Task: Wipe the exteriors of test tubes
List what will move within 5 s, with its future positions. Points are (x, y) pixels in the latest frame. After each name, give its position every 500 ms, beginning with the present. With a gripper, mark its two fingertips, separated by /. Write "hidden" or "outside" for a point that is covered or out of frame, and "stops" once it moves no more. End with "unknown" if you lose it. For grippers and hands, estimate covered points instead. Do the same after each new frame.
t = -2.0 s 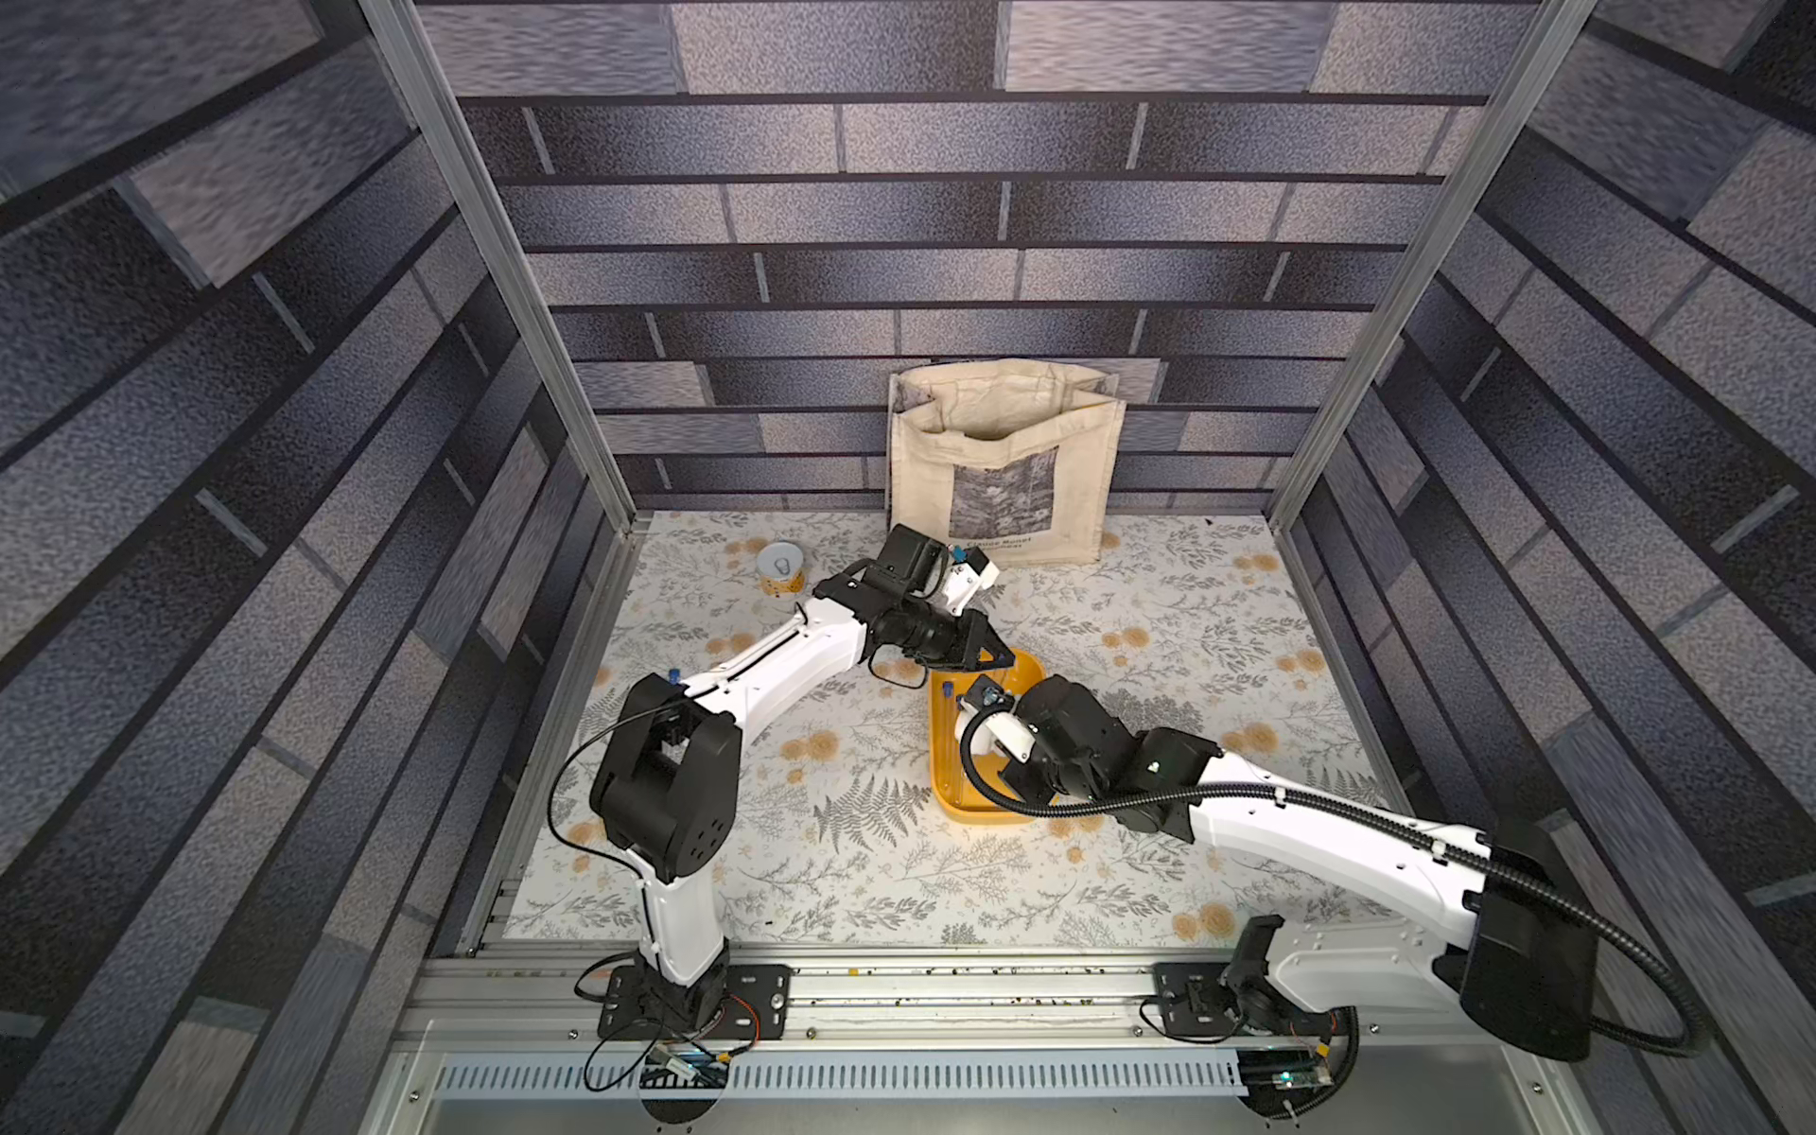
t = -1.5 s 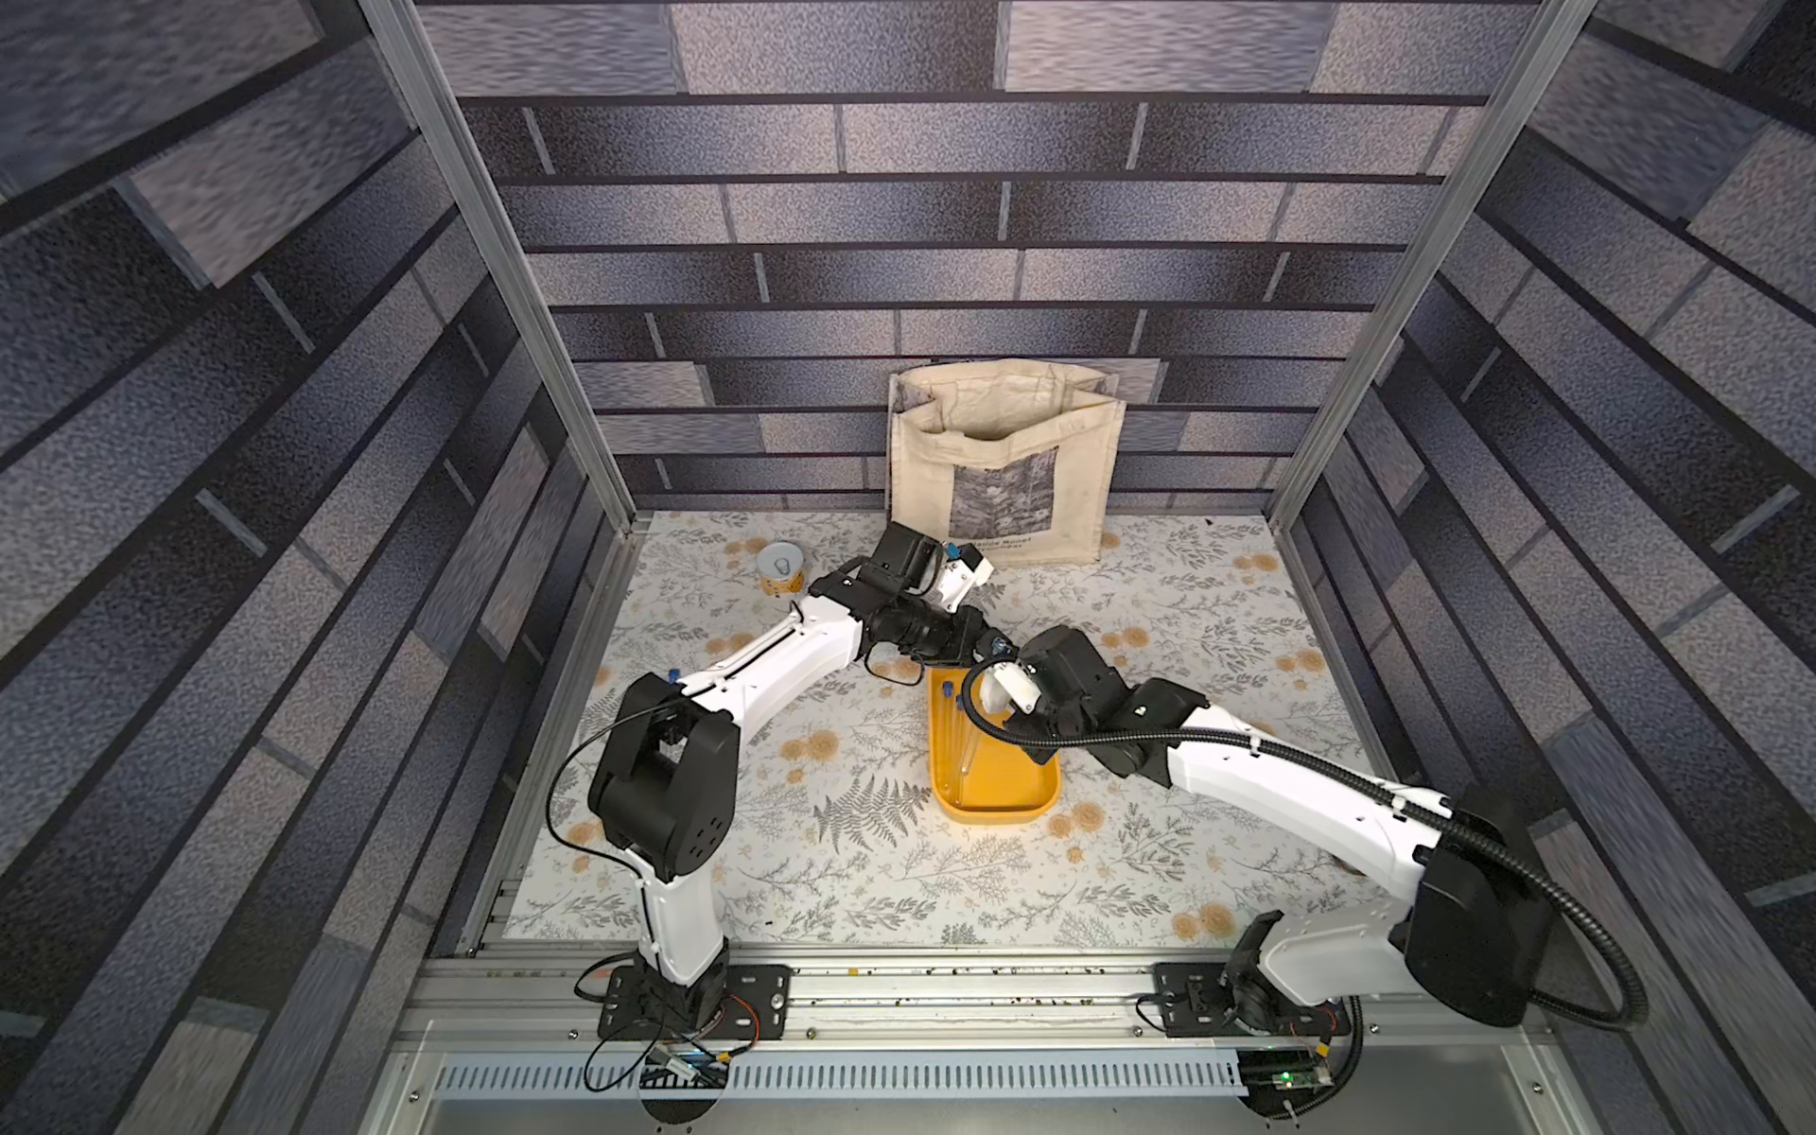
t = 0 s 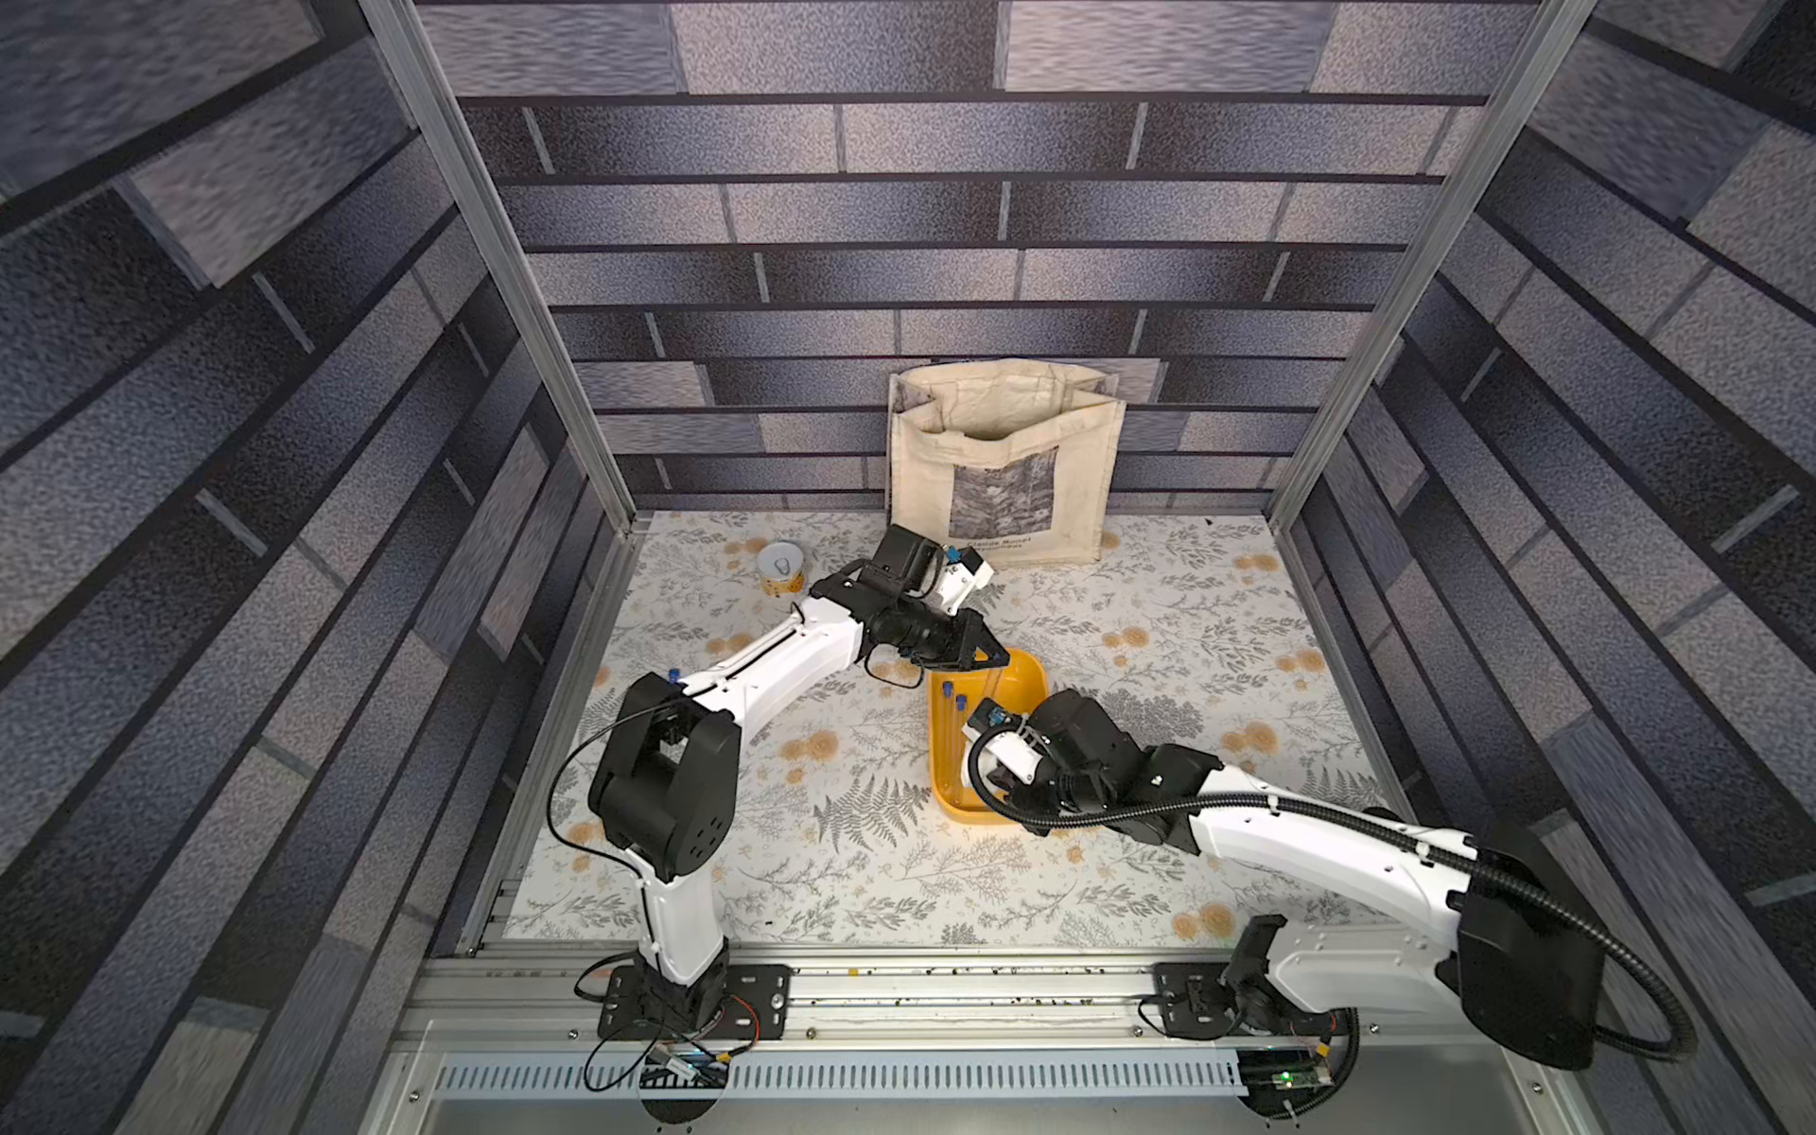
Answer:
white wipe: (985, 758) (1007, 752) (1047, 732) (1059, 724) (1066, 721) (1067, 721) (1043, 724) stops
left gripper: (1002, 667)/(1010, 658) (1002, 667)/(1010, 658) (999, 670)/(1010, 661) (987, 684)/(996, 675) (987, 699)/(998, 690) (979, 701)/(996, 690) (836, 684)/(867, 663) (717, 670)/(759, 645) (709, 678)/(741, 658) stops
right gripper: (985, 766)/(996, 752) (1007, 763)/(1019, 749) (1050, 743)/(1058, 729) (1064, 737)/(1073, 723) (1072, 735)/(1080, 721) (1073, 735)/(1081, 721) (1049, 740)/(1059, 724) stops

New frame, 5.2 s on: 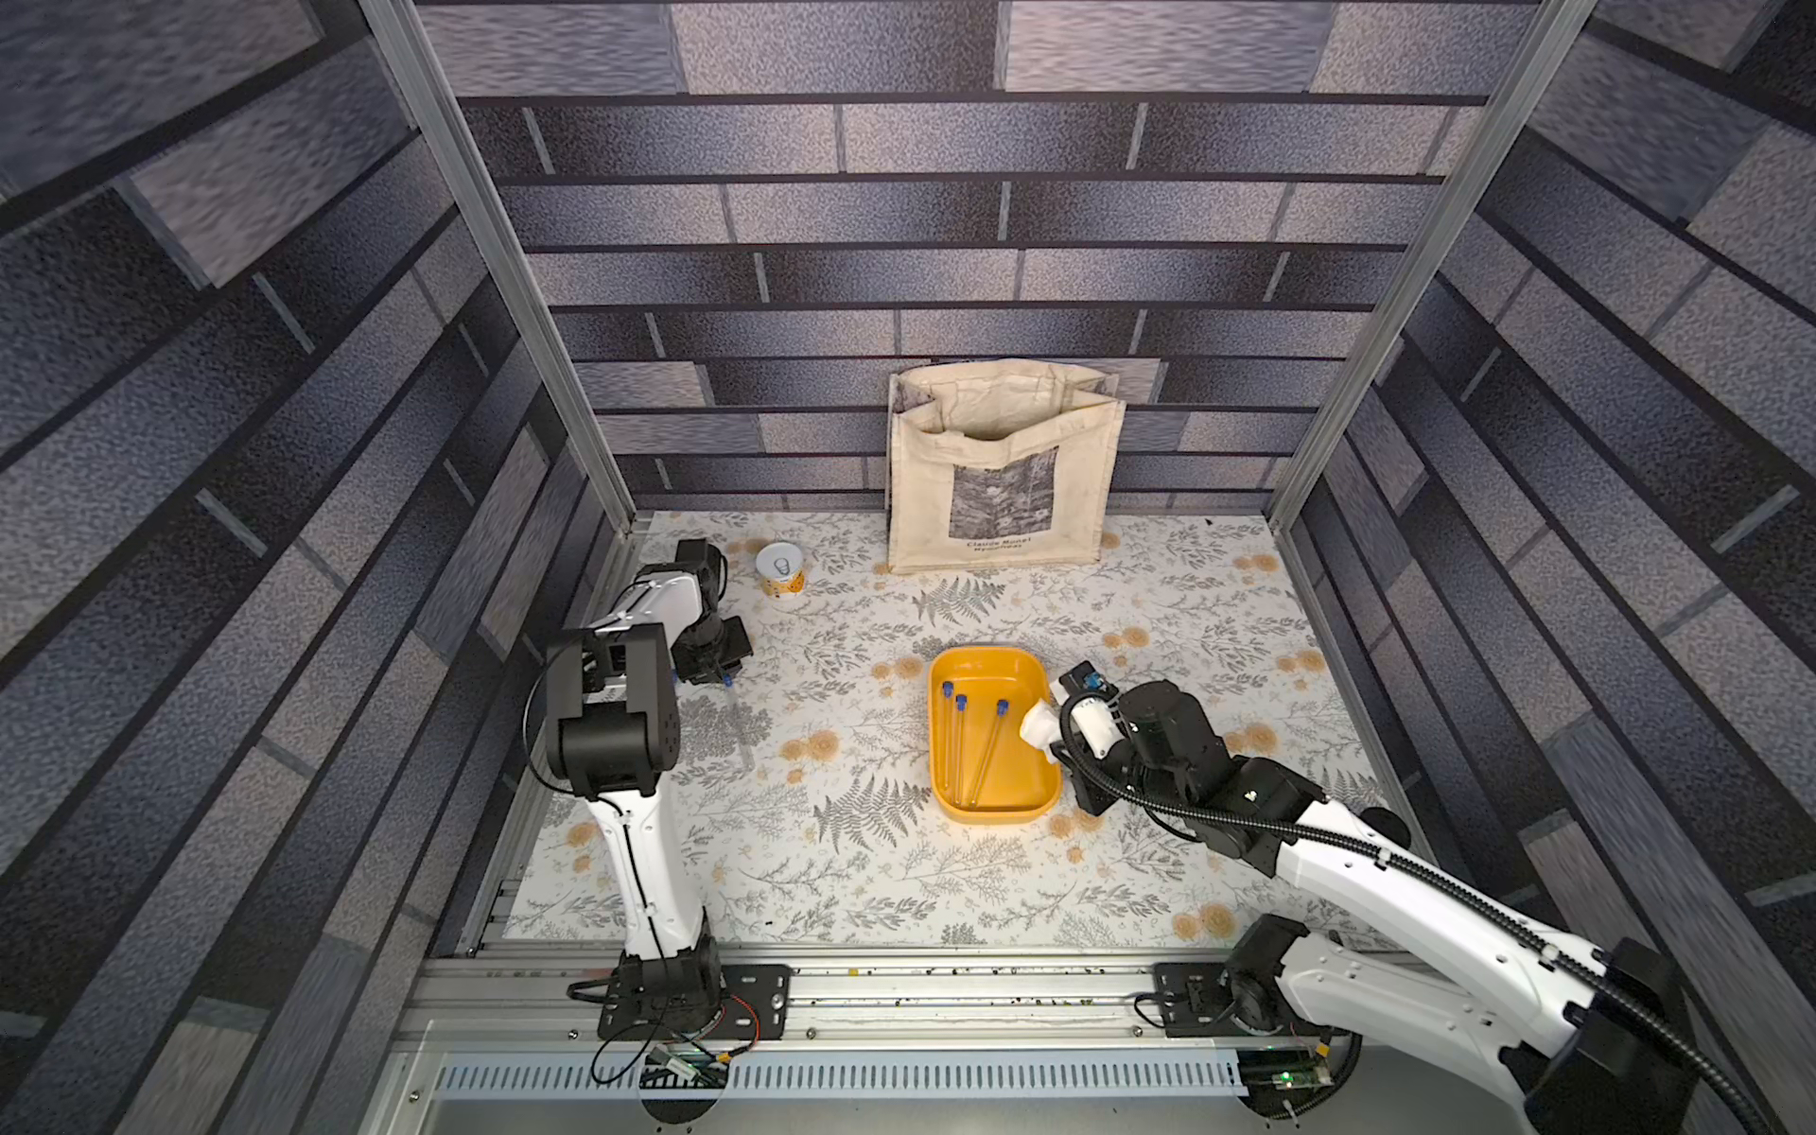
blue-capped test tube: (732, 724) (752, 724) (863, 711) (950, 714) (991, 721) (995, 721) stops
white wipe: (1039, 726) (1036, 735) (998, 740) (994, 717) (1005, 703) (1009, 723) (1003, 751) (1011, 715) (1012, 715) (1006, 753) (1016, 698)
left gripper: (723, 678)/(738, 672) (741, 675)/(755, 670) (860, 658)/(871, 651) (952, 658)/(961, 650) (997, 661)/(1005, 653) (1001, 661)/(1009, 653) stops
right gripper: (1044, 746)/(1056, 729) (1041, 755)/(1053, 738) (1003, 758)/(1016, 741) (995, 733)/(1010, 715) (1002, 717)/(1016, 700) (1002, 737)/(1018, 720) (1002, 768)/(1014, 749) (1009, 729)/(1020, 712) (1011, 727)/(1022, 709) (1008, 767)/(1017, 747) (1016, 712)/(1027, 695)

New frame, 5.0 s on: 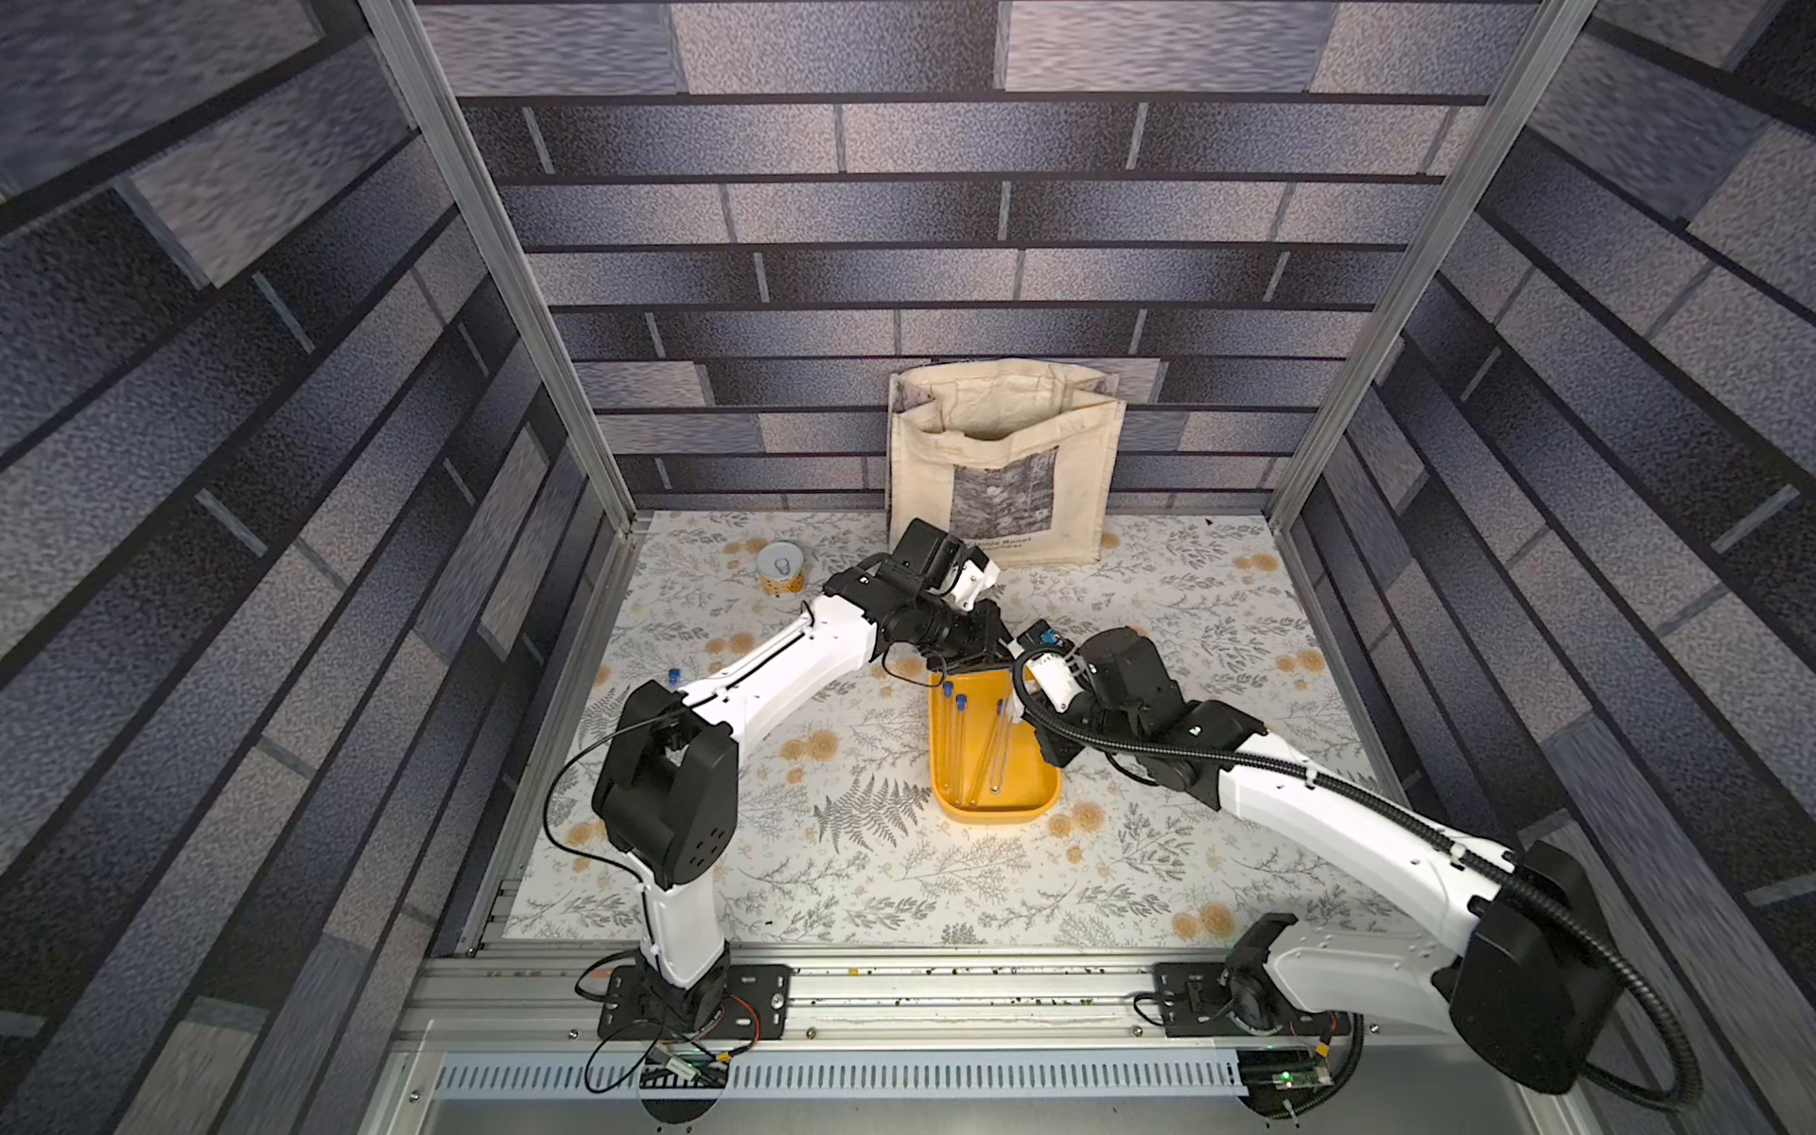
white wipe: (1016, 698) (1020, 703) (1020, 744) (1035, 735) (1032, 737) (1028, 728) (1025, 708) (1031, 703) (1026, 728) (1018, 755) (1018, 744)
right gripper: (1016, 712)/(1027, 695) (1020, 721)/(1032, 701) (1020, 763)/(1031, 744) (1038, 752)/(1047, 735) (1035, 754)/(1045, 735) (1029, 742)/(1040, 725) (1023, 717)/(1033, 702) (1028, 711)/(1037, 695) (1023, 738)/(1032, 721) (1015, 768)/(1025, 751) (1016, 760)/(1027, 742)

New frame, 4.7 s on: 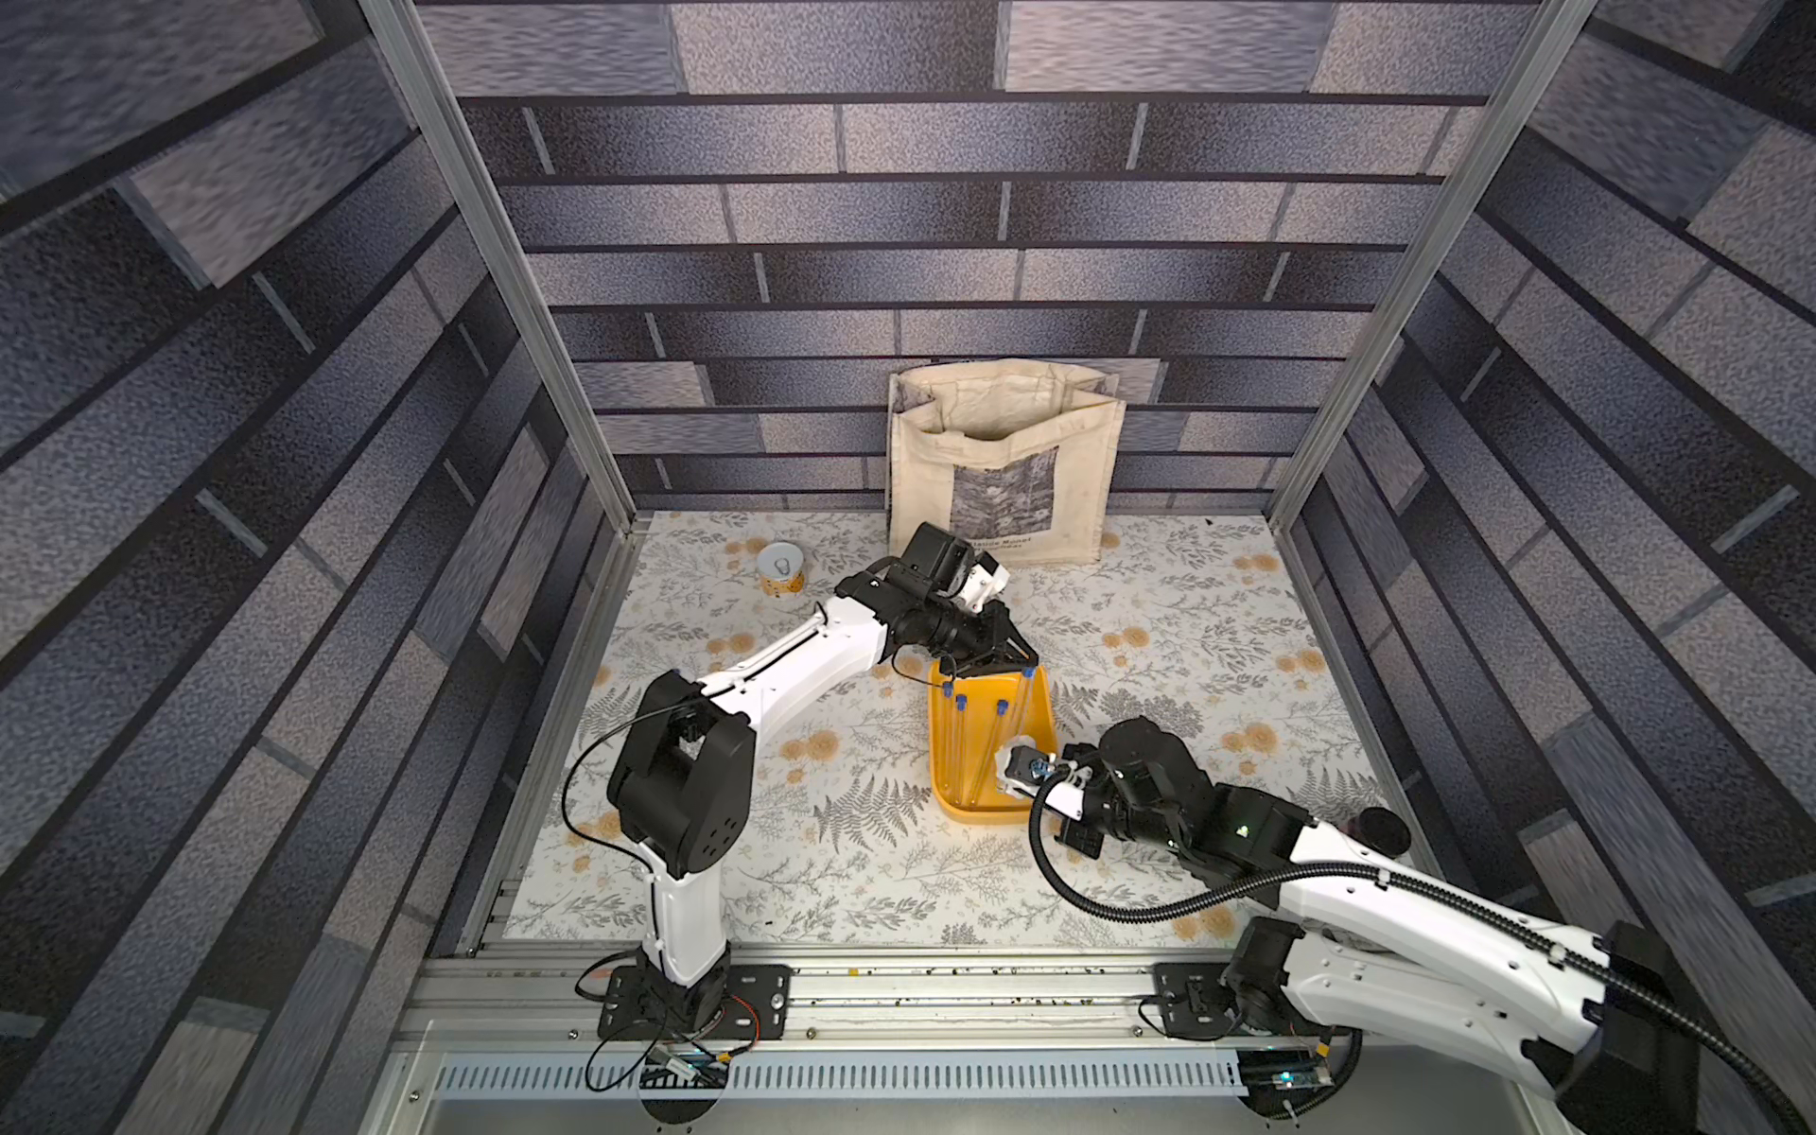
white wipe: (1016, 760) (1019, 734) (1019, 722) (1009, 760) (1023, 714) (1034, 679) (1025, 728) (1015, 768) (998, 766) (1000, 723) (1012, 695)
right gripper: (1013, 775)/(1024, 758) (1018, 749)/(1029, 731) (1019, 741)/(1030, 720) (1009, 785)/(1020, 762) (1023, 735)/(1033, 714) (1035, 697)/(1044, 677) (1029, 750)/(1041, 728) (1022, 793)/(1036, 770) (1011, 787)/(1023, 765) (1007, 735)/(1018, 718) (1014, 709)/(1025, 692)

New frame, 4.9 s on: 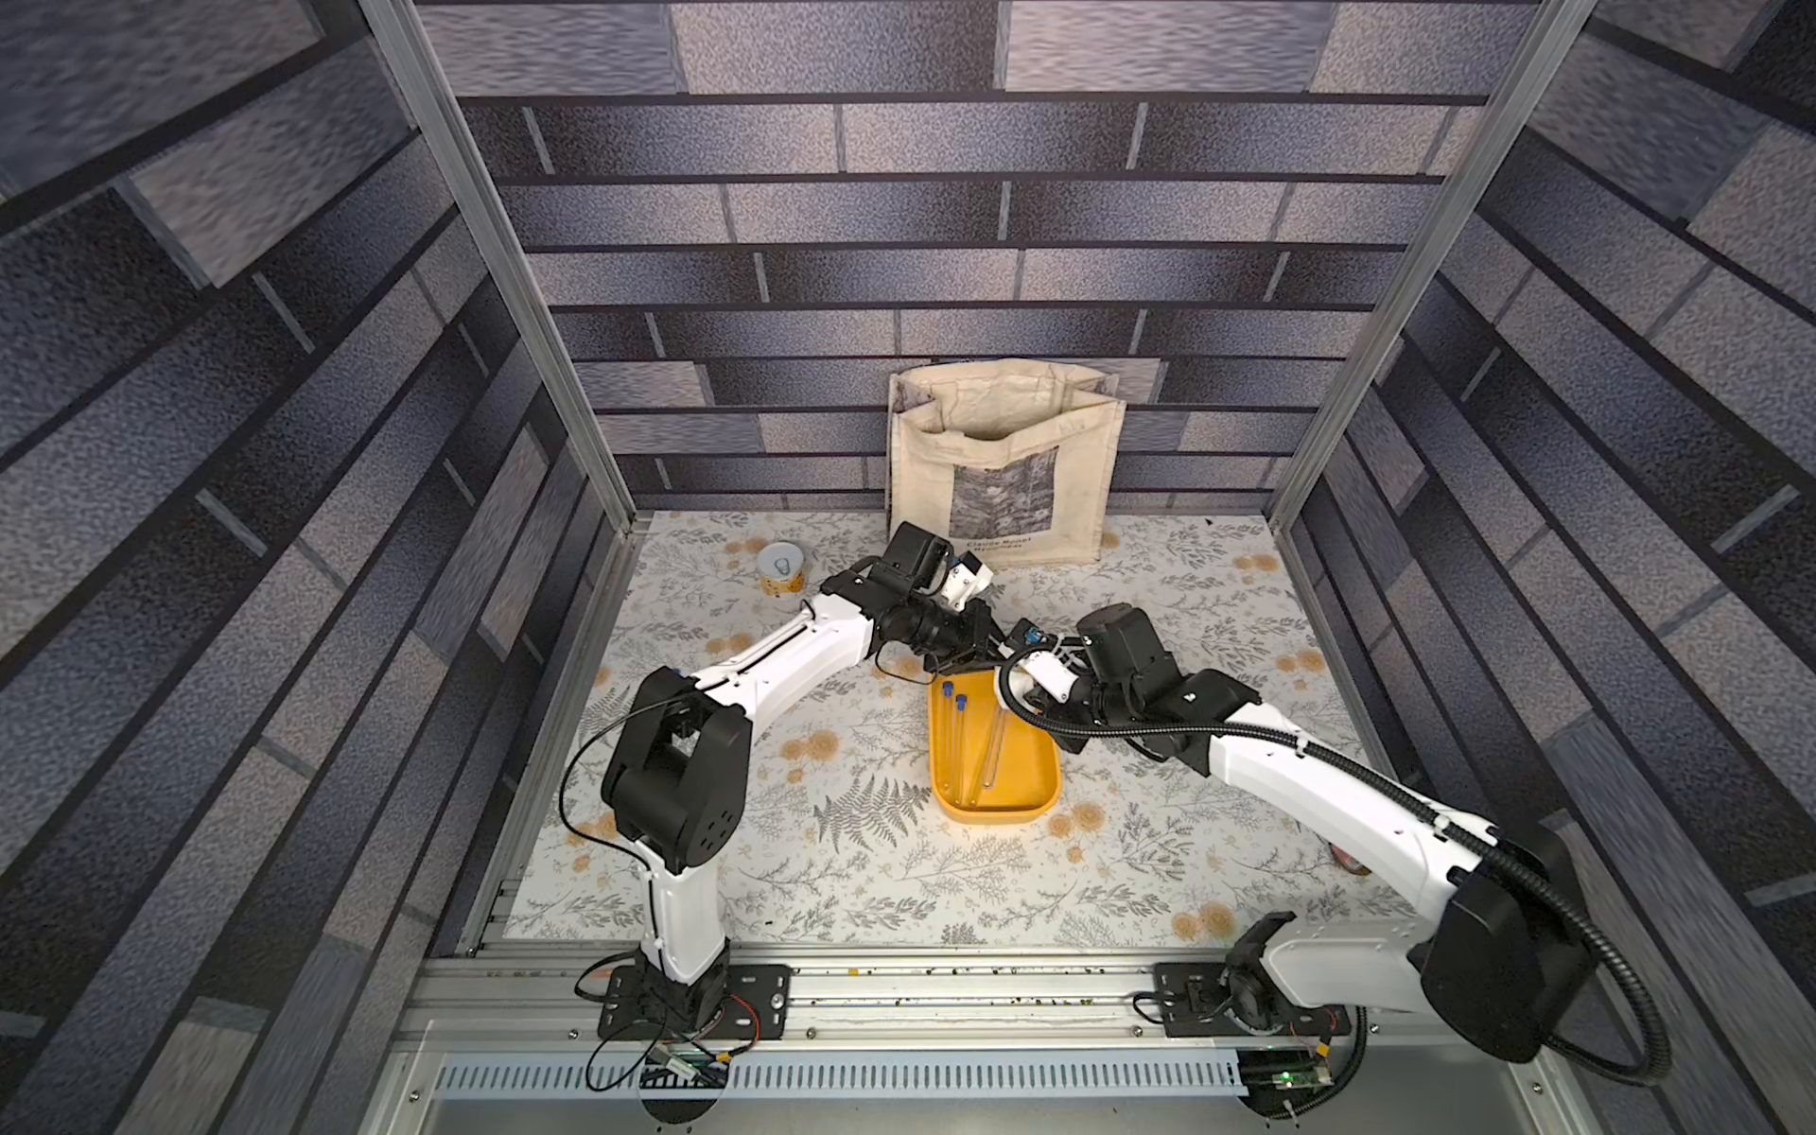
white wipe: (1016, 687) (999, 729) (987, 769) (1007, 715) (1022, 699) (1041, 692) (1068, 698) (1095, 704) (1098, 707) (1096, 708) (1067, 711)
left gripper: (1010, 667)/(1019, 658) (1013, 667)/(1021, 658) (1013, 670)/(1021, 661) (1013, 670)/(1021, 661) (1011, 671)/(1020, 663) (1006, 676)/(1015, 668) (995, 684)/(1007, 679) (985, 692)/(999, 690) (976, 696)/(1001, 693) (965, 689)/(1004, 686) (931, 658)/(962, 645)
right gripper: (1016, 701)/(1027, 684) (1007, 743)/(1019, 726) (996, 783)/(1007, 763) (1010, 732)/(1021, 712) (1024, 716)/(1036, 698) (1045, 709)/(1056, 692) (1074, 716)/(1084, 699) (1104, 724)/(1112, 707) (1107, 726)/(1115, 709) (1104, 728)/(1113, 711) (1074, 734)/(1086, 717)

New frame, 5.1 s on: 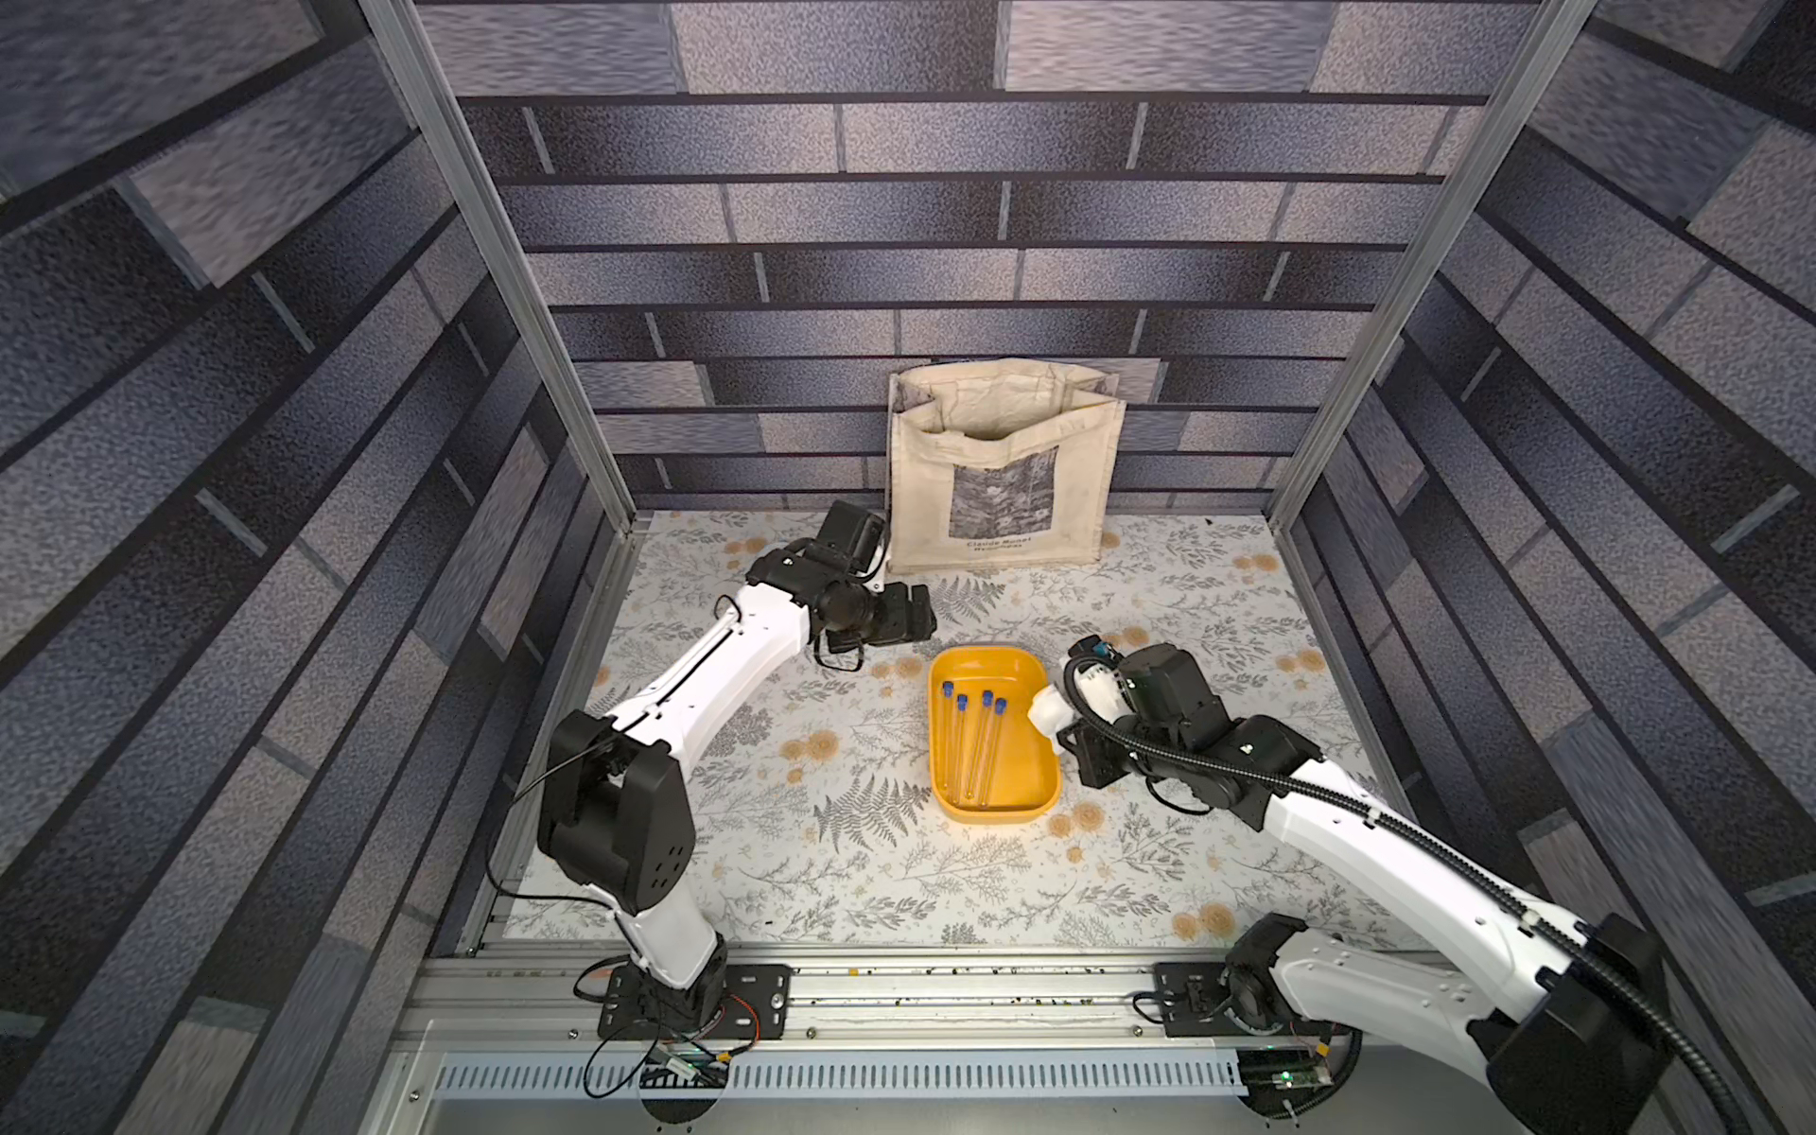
blue-capped test tube: hidden (664, 715) (664, 715) (664, 715) (664, 715) (664, 718) (682, 716) (702, 714) (729, 710) (839, 685) (903, 678)
white wipe: (1050, 712) (1002, 735) (1014, 755) (1028, 753) (1032, 754) (1033, 755) (1035, 756) (1037, 757) (1037, 754) (1011, 707) (974, 679)
left gripper: (911, 641)/(934, 621) (758, 667)/(789, 650) (683, 674)/(719, 657) (663, 678)/(702, 663) (664, 676)/(686, 666) (666, 675)/(684, 669) (685, 673)/(701, 667) (707, 670)/(722, 664) (734, 664)/(748, 658) (845, 631)/(856, 622) (913, 619)/(923, 611)
right gripper: (1056, 738)/(1070, 721) (1004, 758)/(1021, 741) (1015, 778)/(1031, 763) (1026, 775)/(1043, 764) (1030, 780)/(1047, 766) (1030, 780)/(1047, 766) (1033, 781)/(1049, 767) (1036, 782)/(1051, 768) (1037, 779)/(1051, 765) (1017, 729)/(1028, 714) (980, 699)/(991, 683)

